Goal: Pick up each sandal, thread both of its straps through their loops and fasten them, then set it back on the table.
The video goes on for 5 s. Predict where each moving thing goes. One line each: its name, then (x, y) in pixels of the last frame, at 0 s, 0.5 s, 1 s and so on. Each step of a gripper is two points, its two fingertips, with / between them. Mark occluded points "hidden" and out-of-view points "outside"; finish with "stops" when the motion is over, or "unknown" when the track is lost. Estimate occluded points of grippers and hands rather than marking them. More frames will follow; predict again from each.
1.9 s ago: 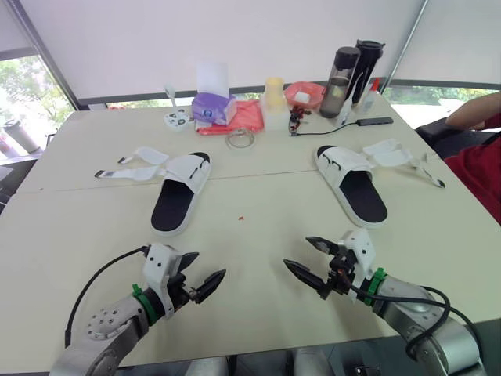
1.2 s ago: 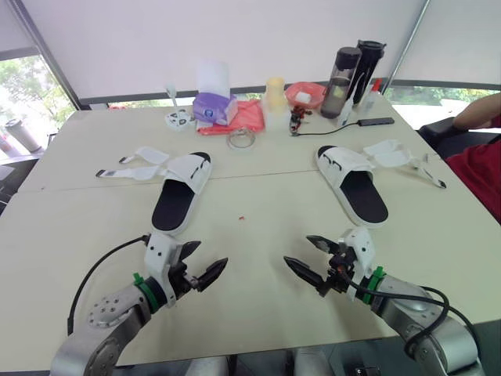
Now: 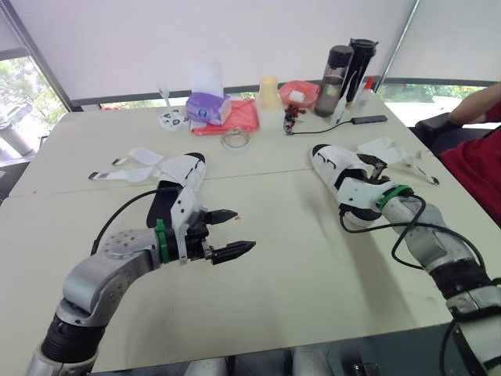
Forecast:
white and black sandal: (347, 183) (341, 182) (335, 182) (319, 201) (298, 230) (291, 237) stops
left gripper: (238, 214)/(256, 243) (239, 215)/(257, 244) (240, 216)/(259, 245) (233, 211)/(252, 238) (229, 205)/(248, 230) (232, 204)/(252, 228) (233, 205)/(252, 229) (233, 207)/(250, 233) (233, 209)/(247, 237) (233, 209)/(245, 234) (243, 233)/(247, 244)
right gripper: (356, 154)/(344, 172) (342, 155)/(336, 170) (328, 156)/(328, 167) (305, 180)/(309, 188) (279, 219)/(286, 224) (270, 222)/(281, 232) (280, 218)/(290, 231) (298, 220)/(302, 229) (316, 223)/(315, 228) (323, 215)/(320, 219) (313, 190)/(310, 193)

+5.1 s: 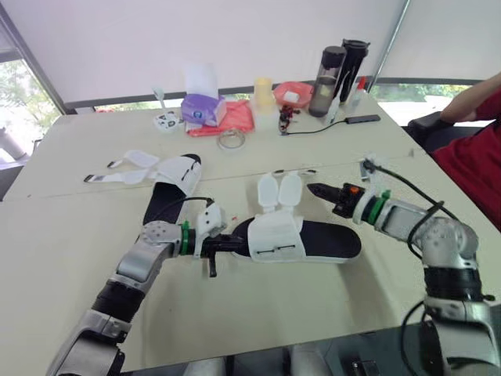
left gripper: (245, 239)/(247, 247) (250, 241)/(251, 249) (251, 242)/(252, 250) (251, 243)/(252, 251) (253, 244)/(254, 253) (254, 244)/(254, 253) (255, 246)/(257, 254) (258, 248)/(259, 255) (256, 244)/(257, 251) (255, 238)/(256, 245) (256, 230)/(257, 237)
right gripper: (310, 184)/(307, 186) (308, 188)/(297, 168) (300, 178)/(293, 159) (301, 170)/(298, 163) (286, 170)/(283, 171) (287, 246)/(284, 262) (315, 248)/(310, 275) (283, 279)/(270, 296) (277, 273)/(269, 282) (275, 259)/(272, 261) (288, 220)/(285, 222)

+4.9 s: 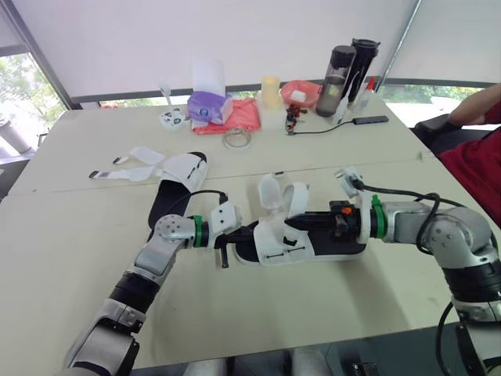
white and black sandal: (297, 238) (297, 238) (299, 240) (299, 240) (298, 240) (298, 240) (298, 240) (298, 240) (300, 243) (301, 247) (304, 246)
right gripper: (287, 219)/(284, 222) (292, 223)/(290, 226) (290, 239)/(288, 241) (289, 246)/(287, 249) (310, 257)/(302, 276) (309, 262)/(301, 280) (301, 264)/(296, 276) (293, 267)/(291, 272) (294, 283)/(291, 286) (296, 303)/(293, 306) (294, 270)/(291, 273)

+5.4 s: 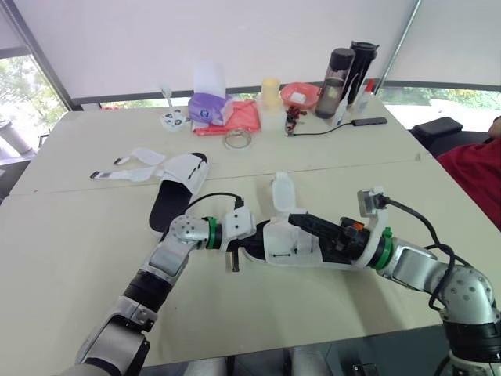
white and black sandal: (307, 243) (307, 243) (307, 243) (307, 243) (307, 240) (306, 229) (305, 224) (304, 234) stops
left gripper: (265, 234)/(266, 240) (266, 234)/(266, 240) (266, 234)/(267, 240) (267, 234)/(268, 240) (267, 234)/(268, 240) (268, 233)/(268, 239) (265, 220)/(266, 226) (263, 222)/(264, 229) (270, 229)/(271, 235) (273, 232)/(274, 238) (275, 233)/(276, 239)
right gripper: (290, 215)/(288, 219) (304, 200)/(295, 206) (309, 188)/(295, 196) (298, 192)/(294, 194) (305, 183)/(301, 185) (307, 178)/(304, 180) (304, 182)/(301, 184) (300, 192)/(297, 194) (300, 197)/(297, 199) (297, 187)/(294, 188) (295, 181)/(292, 182)

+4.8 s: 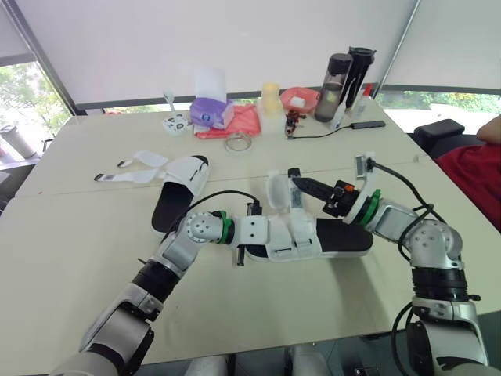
right gripper: (295, 178)/(292, 179) (296, 185)/(293, 187) (301, 193)/(297, 195) (308, 194)/(304, 196) (304, 187)/(299, 189) (288, 180)/(284, 182) (272, 173)/(268, 175) (267, 189)/(264, 191) (267, 202)/(265, 205) (273, 200)/(273, 213) (295, 204)/(292, 232)

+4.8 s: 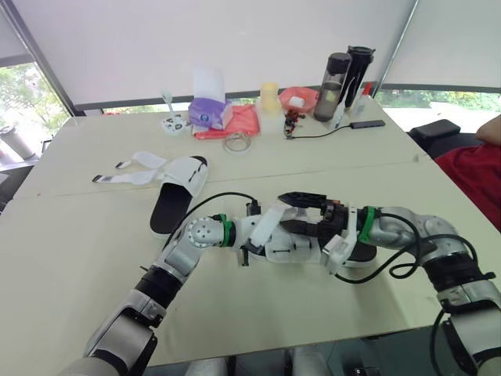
left gripper: (276, 233)/(277, 240) (276, 234)/(277, 240) (271, 236)/(272, 242) (264, 238)/(264, 245) (261, 239)/(262, 246) (261, 239)/(262, 246) (265, 238)/(266, 245) stops
right gripper: (278, 197)/(279, 223) (320, 216)/(311, 246) (325, 236)/(312, 266) (304, 256)/(292, 285) (290, 266)/(277, 283) (283, 266)/(279, 268) (278, 214)/(275, 216) (285, 227)/(282, 229) (288, 234)/(284, 236) (289, 228)/(279, 235) (286, 230)/(278, 236)

